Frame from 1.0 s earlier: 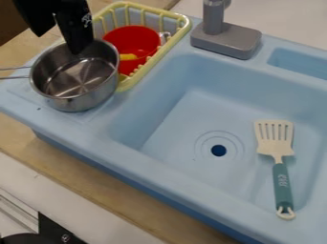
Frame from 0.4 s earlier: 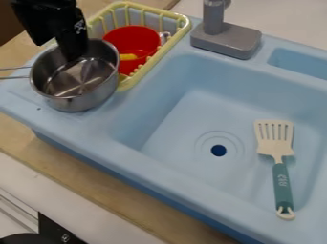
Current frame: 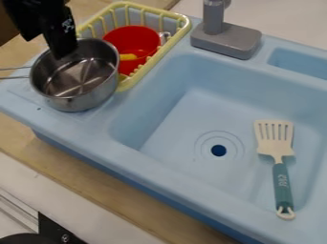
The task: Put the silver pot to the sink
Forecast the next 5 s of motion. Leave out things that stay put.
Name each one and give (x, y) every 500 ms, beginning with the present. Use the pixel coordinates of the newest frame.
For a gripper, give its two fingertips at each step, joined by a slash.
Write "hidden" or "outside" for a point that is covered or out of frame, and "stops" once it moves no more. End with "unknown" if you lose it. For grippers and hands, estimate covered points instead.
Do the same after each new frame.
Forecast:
silver pot: (74, 75) (74, 75) (74, 75) (82, 74) (90, 73) (107, 72) (157, 70) (208, 76) (225, 83) (230, 82) (228, 91)
black robot gripper: (28, 41)/(58, 59) (31, 52)/(59, 67) (28, 58)/(54, 71) (38, 65)/(57, 75) (49, 73)/(61, 79) (68, 79)/(73, 81) (117, 79)/(122, 81) (164, 83)/(170, 85) (182, 86)/(188, 89) (187, 88)/(194, 90) (185, 95)/(193, 97)

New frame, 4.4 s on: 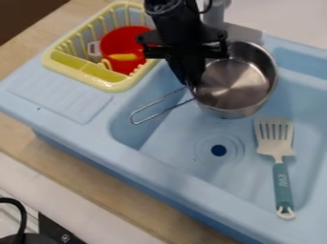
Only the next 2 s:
silver pot: (231, 80) (228, 90) (226, 99) (223, 108) (221, 116)
black robot gripper: (187, 86)/(194, 89) (186, 93)/(193, 96) (184, 101)/(192, 103) (180, 106)/(193, 109) (166, 103)/(200, 110)

